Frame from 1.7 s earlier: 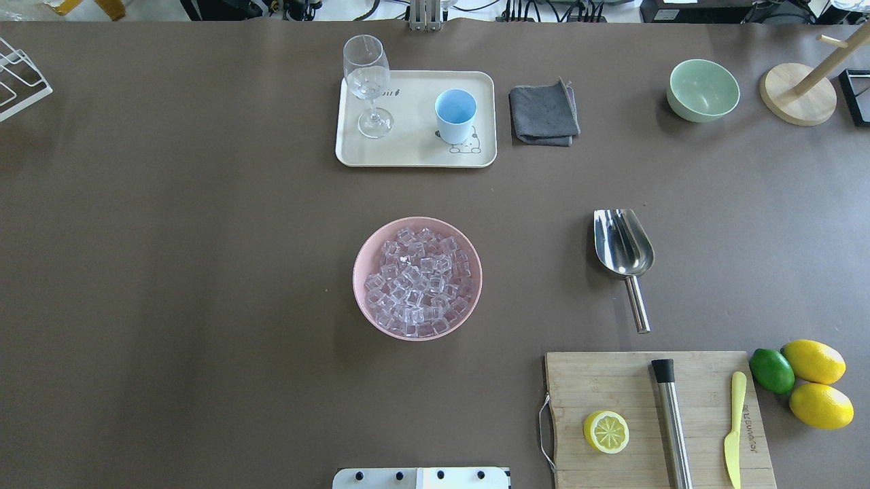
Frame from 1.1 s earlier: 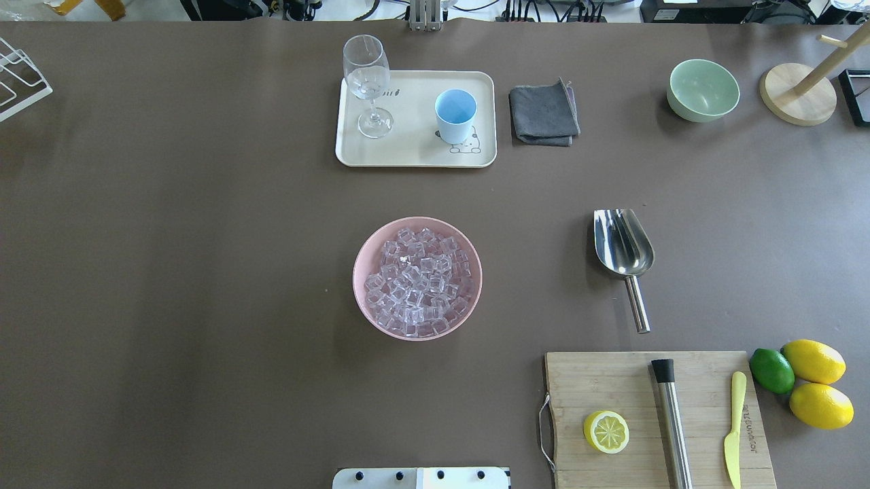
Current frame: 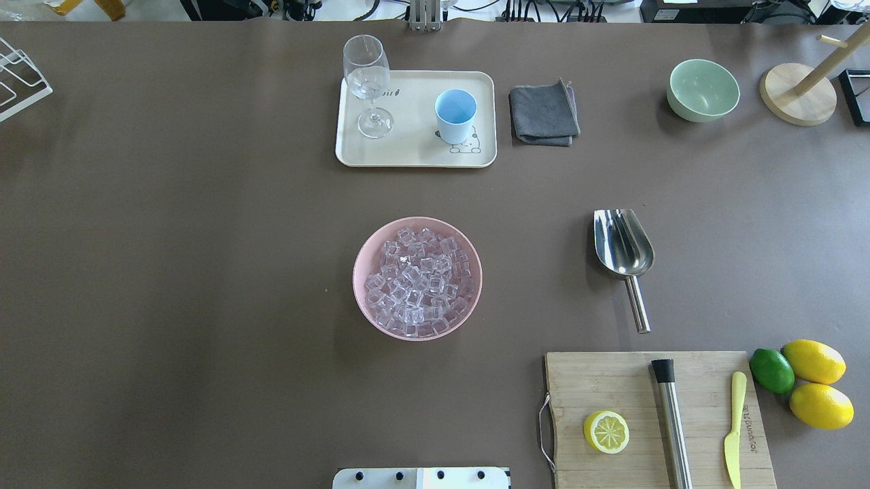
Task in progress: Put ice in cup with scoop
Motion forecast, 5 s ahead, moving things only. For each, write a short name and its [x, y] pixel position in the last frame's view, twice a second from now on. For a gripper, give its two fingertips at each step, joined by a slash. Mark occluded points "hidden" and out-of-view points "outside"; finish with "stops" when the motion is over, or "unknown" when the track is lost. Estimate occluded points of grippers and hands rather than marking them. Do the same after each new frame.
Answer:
robot's left gripper: outside outside outside outside/[7, 188] [75, 161]/[83, 212] [135, 189]/[135, 240] [178, 206]/[173, 258] [232, 234]/[221, 286] [261, 258]/[247, 309] [278, 269]/[265, 319] [296, 271]/[286, 321]
robot's right gripper: outside [851, 203]/outside [692, 236]/[746, 229] [619, 283]/[672, 276] [619, 293]/[673, 291] [618, 306]/[671, 307] [617, 315]/[669, 316] [614, 320]/[665, 320] [620, 322]/[655, 322] [620, 323]/[653, 323] [630, 324]/[643, 324]

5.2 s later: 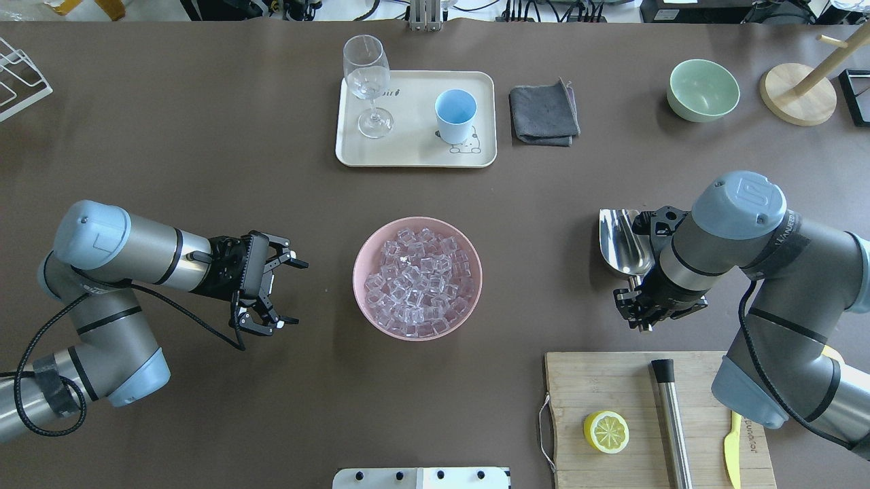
metal ice scoop: [631, 257] [632, 240] [636, 219] [645, 202] [613, 215] [581, 228] [551, 247] [490, 309] [481, 311] [470, 305] [469, 302]
robot's left gripper: [302, 270]/[292, 320] [315, 272]/[309, 323] [315, 275]/[311, 326] [327, 284]/[326, 334] [336, 289]/[335, 340] [337, 278]/[339, 329] [339, 272]/[344, 322] stops
robot's right gripper: [630, 324]/[642, 324] [638, 307]/[650, 306] [666, 264]/[677, 259] [694, 267]/[703, 260] [711, 271]/[720, 262] [658, 283]/[668, 272] [605, 331]/[613, 316] [591, 355]/[598, 339] [590, 340]/[596, 323] [568, 324]/[574, 307] [562, 317]/[568, 300]

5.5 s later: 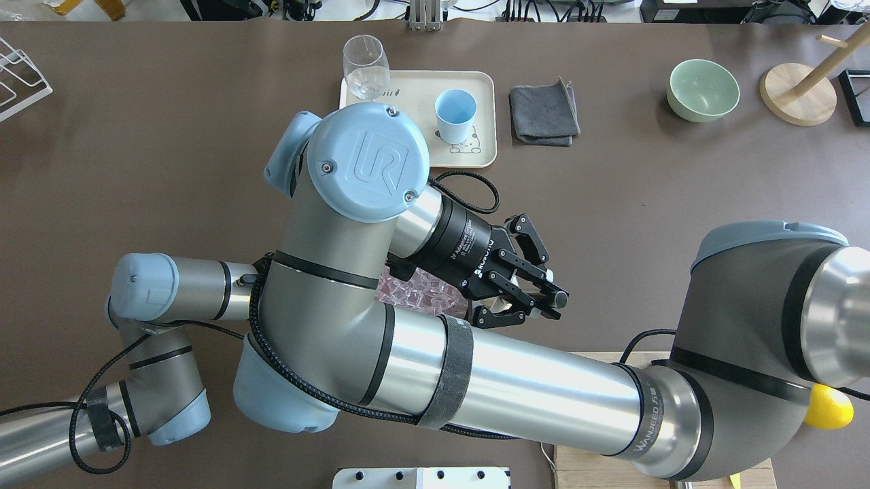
metal ice scoop: [468, 299] [458, 299] [451, 298] [445, 298] [444, 299] [443, 303] stops
clear ice cube: hidden hidden hidden hidden hidden [368, 278] [364, 274] [361, 266] [345, 244] [331, 238] [330, 238]
clear ice cube: hidden hidden hidden hidden hidden [372, 295] [367, 292] [362, 290] [364, 288] [364, 288] [350, 296]
robot's right gripper: [550, 319]/[556, 303] [539, 321]/[544, 305] [529, 320]/[534, 305] [519, 317]/[524, 303] [515, 316]/[519, 302] [530, 320]/[534, 307] [534, 321]/[537, 308] [523, 326]/[526, 313] [525, 328]/[527, 316] stops

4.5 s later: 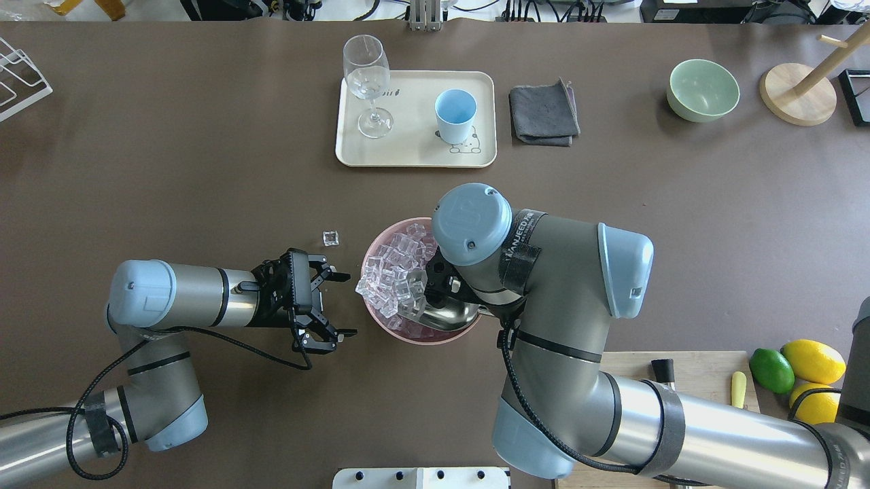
metal ice scoop: [443, 310] [442, 309] [441, 307] [440, 306] [442, 302] [444, 276] [467, 233] [493, 211] [528, 202] [540, 206] [529, 193]
clear ice cube: [364, 288] [349, 297] [346, 311] [343, 325] stops
robot's left gripper: [343, 282]/[348, 331] [343, 282]/[348, 332] [343, 282]/[348, 332] [343, 282]/[348, 332] [342, 282]/[347, 332] [339, 281]/[344, 332] [335, 282]/[340, 332] [329, 282]/[333, 332] [289, 262]/[296, 312] [228, 262]/[234, 312] [131, 253]/[134, 299]
robot's right gripper: [525, 330]/[528, 317] [523, 335]/[526, 323] [522, 338]/[524, 326] [520, 338]/[522, 326] [521, 335]/[523, 322] [524, 315]/[527, 302] [533, 290]/[538, 279] [538, 281]/[547, 272] [554, 286]/[566, 282] [560, 291]/[573, 287] [547, 277]/[560, 275]

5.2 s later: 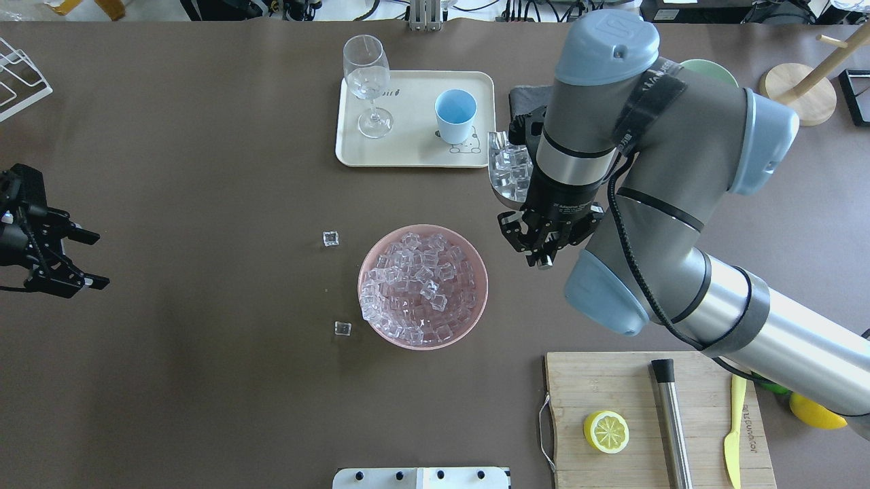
metal ice scoop: [519, 183] [472, 139] [455, 124] [455, 120] [455, 120] [455, 120] [457, 122] [459, 123] [459, 125] [471, 134] [517, 157]
robot's left gripper: [97, 243]/[105, 284] [17, 241]/[32, 272] outside outside outside outside outside outside outside outside outside
robot's right gripper: [531, 264]/[545, 262] [481, 222]/[495, 221] [448, 189]/[462, 189] [438, 180]/[452, 183] [435, 178]/[449, 182] [429, 175]/[443, 179] [428, 173]/[442, 178] [431, 173]/[445, 179] [432, 173]/[445, 179] [437, 178]/[451, 184] [509, 218]/[523, 221]

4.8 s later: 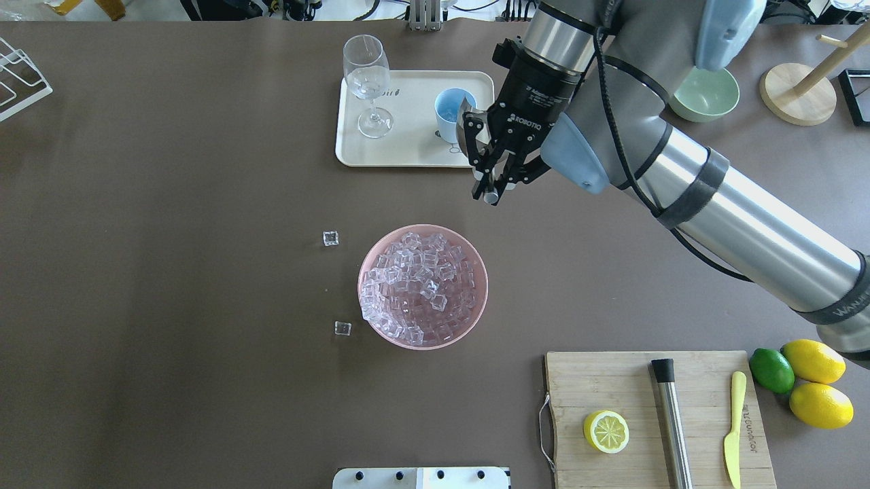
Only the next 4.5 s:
metal ice scoop: [487, 144] [567, 180] [615, 223] [652, 262] [646, 262] [635, 258] stops
robot's right gripper: [473, 198]/[487, 202] [570, 255]/[584, 255] [626, 293]/[639, 293] [662, 332]/[675, 331] [649, 328]/[662, 327] [639, 324]/[654, 323] [623, 305]/[669, 301] [652, 250]/[710, 247] [766, 209]/[827, 200] outside

